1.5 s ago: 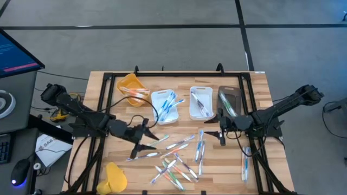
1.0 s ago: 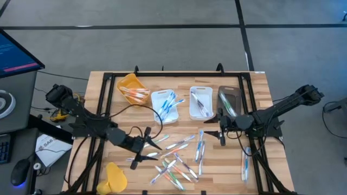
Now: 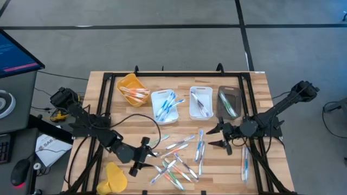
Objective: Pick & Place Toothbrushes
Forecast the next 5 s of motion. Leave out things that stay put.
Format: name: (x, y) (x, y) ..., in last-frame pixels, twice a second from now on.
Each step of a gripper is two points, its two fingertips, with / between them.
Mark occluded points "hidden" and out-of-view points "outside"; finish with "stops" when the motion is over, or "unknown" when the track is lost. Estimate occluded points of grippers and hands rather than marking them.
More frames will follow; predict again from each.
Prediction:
purple and white toothbrush: (143, 157) (143, 157) (143, 157) (143, 157) (143, 157) (143, 156) (142, 155) (142, 155) (145, 150) (155, 148) (171, 151)
robot's left gripper: (156, 157)/(153, 165) (152, 153)/(151, 159) (149, 151)/(149, 157) (150, 152)/(149, 157) (150, 152)/(149, 158) (149, 152)/(149, 158) (149, 153)/(149, 157) (150, 154)/(150, 155) (151, 150)/(151, 152) (162, 147)/(162, 149) (175, 151)/(175, 153)
robot's right gripper: (208, 144)/(206, 135) (205, 152)/(202, 143) (204, 153)/(202, 144) (204, 153)/(202, 144) (204, 153)/(202, 144) (204, 153)/(202, 144) (204, 153)/(202, 144) (204, 153)/(202, 144) (205, 154)/(202, 145) (204, 154)/(201, 143) (188, 152)/(187, 142)

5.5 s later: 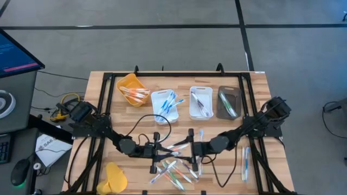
purple and white toothbrush: (170, 154) (173, 153) (176, 151) (179, 150) (198, 120) (201, 102) (201, 101) (203, 106) (205, 108) stops
robot's left gripper: (174, 153)/(174, 155) (174, 154)/(174, 155) (175, 153)/(174, 156) (174, 153)/(173, 161) (170, 152)/(169, 159) (160, 138)/(159, 145) (151, 131)/(151, 137) (151, 134)/(150, 140) stops
robot's right gripper: (174, 157)/(173, 146) (172, 163)/(171, 152) (172, 158)/(171, 156) (178, 151)/(178, 149) (198, 121)/(199, 120) (202, 94)/(204, 93) (199, 92)/(200, 91) (199, 101)/(200, 100) (199, 102)/(201, 101) (199, 102)/(204, 97) (193, 110)/(199, 103)

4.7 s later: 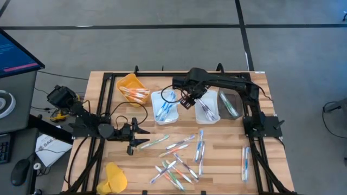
robot's right gripper: (194, 102)/(199, 96) (196, 123)/(200, 115) (208, 154)/(212, 144) (215, 161)/(220, 153) (208, 158)/(212, 150) (191, 168)/(188, 158) (186, 155)/(184, 147) (183, 157)/(181, 149) (182, 154)/(180, 146) (180, 149)/(179, 141) (181, 151)/(179, 143)

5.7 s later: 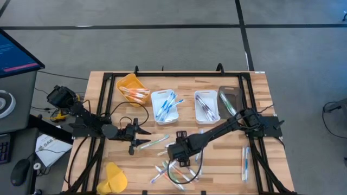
orange and white toothbrush: (172, 150) (172, 151) (172, 152) (172, 153) (174, 152) (175, 153) (171, 159) (157, 164) (152, 155) (151, 151) (151, 152)
robot's left gripper: (151, 135)/(151, 141) (151, 135)/(151, 141) (151, 135)/(151, 141) (151, 135)/(151, 141) (151, 135)/(151, 141) (151, 135)/(151, 141) (154, 142)/(152, 149) (156, 146)/(152, 156) (157, 146)/(152, 157) (155, 149)/(150, 160) (155, 150)/(151, 158)
robot's right gripper: (179, 153)/(178, 145) (177, 153)/(177, 145) (176, 153)/(176, 145) (177, 151)/(177, 148) (176, 150)/(176, 150) (183, 150)/(183, 150) (177, 159)/(177, 158) (162, 161)/(162, 161) (158, 152)/(158, 151) stops

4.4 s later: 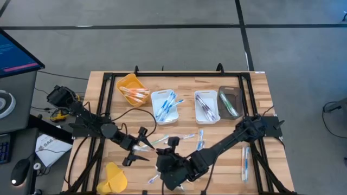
orange and white toothbrush: (151, 151) (151, 152) (152, 152) (156, 147) (159, 141) (153, 122) (142, 100) hidden hidden hidden hidden
robot's left gripper: (155, 150)/(150, 161) (155, 150)/(151, 158) (155, 151)/(154, 153) (155, 151)/(155, 152) (160, 141)/(160, 142) (157, 125)/(157, 126) (138, 93)/(138, 93) (134, 86)/(134, 86) (136, 88)/(136, 90) stops
robot's right gripper: (156, 149)/(157, 149) (156, 150)/(157, 150) (156, 156)/(157, 153) (176, 172)/(177, 161) (199, 182)/(202, 171) (200, 184)/(203, 174) (197, 181)/(200, 171) (196, 178)/(199, 168) (196, 178)/(199, 168) (199, 178)/(202, 168) (200, 178)/(203, 168)

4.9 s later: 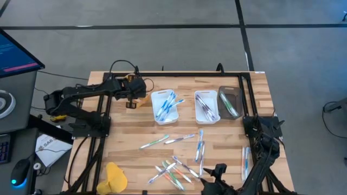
robot's left gripper: (137, 90)/(137, 92) (134, 92)/(134, 93) (132, 95)/(132, 97) (133, 96)/(132, 97) (132, 95)/(132, 98) (133, 92)/(132, 97) (132, 90)/(132, 95) (149, 107)/(150, 112) (153, 133)/(152, 138) (149, 147)/(146, 152) (150, 144)/(147, 150)
robot's right gripper: (200, 178)/(203, 168) (200, 178)/(203, 168) (200, 177)/(202, 167) (199, 176)/(202, 166) (199, 176)/(202, 166) (199, 176)/(202, 166) (199, 176)/(202, 166) (194, 178)/(199, 168) (188, 180)/(192, 171) (181, 175)/(183, 165) (184, 182)/(186, 172)

